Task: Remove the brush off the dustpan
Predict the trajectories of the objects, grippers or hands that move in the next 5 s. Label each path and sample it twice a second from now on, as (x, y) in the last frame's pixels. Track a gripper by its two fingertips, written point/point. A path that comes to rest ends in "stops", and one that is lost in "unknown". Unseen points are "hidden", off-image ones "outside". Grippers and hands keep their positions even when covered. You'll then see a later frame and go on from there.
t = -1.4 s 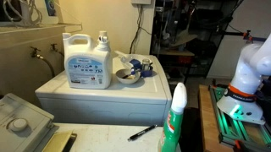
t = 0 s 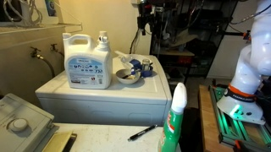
gripper: (152, 32)/(145, 35) (150, 33)/(141, 37) (146, 41)/(134, 46) (147, 50)/(133, 55) (136, 54)/(122, 56) (134, 59)/(121, 60) (136, 64)/(124, 66) (138, 66)/(126, 68) (136, 69)/(130, 70) (135, 70)/(131, 71) (134, 70)/(133, 70)

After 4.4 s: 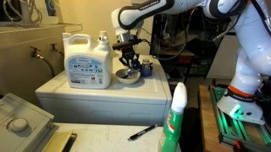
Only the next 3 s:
blue and white brush: (134, 67) (133, 66) (131, 57) (125, 45) (122, 42) (119, 41) (116, 40)
gripper: (135, 70)/(131, 71) (134, 71)/(133, 71) (133, 62)/(131, 63) (129, 52)/(128, 52) (127, 44)/(126, 44) (122, 44)/(121, 44) (116, 46)/(115, 46)

